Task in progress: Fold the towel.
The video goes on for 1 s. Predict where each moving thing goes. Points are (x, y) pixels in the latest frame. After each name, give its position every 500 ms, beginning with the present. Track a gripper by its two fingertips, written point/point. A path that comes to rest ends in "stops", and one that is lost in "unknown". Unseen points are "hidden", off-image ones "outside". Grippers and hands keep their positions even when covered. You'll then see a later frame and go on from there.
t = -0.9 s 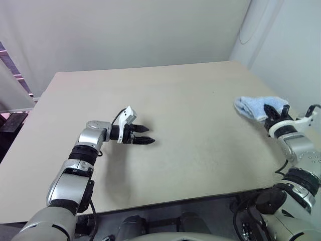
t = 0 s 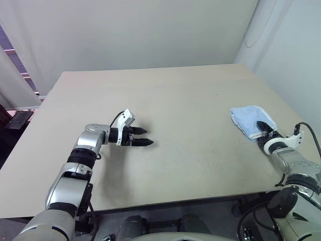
left gripper: (153, 142)/(147, 132) (153, 136)/(147, 126) (155, 132)/(150, 120)
right gripper: (257, 122)/(259, 131) (267, 125)/(268, 128) (255, 126)/(273, 122)

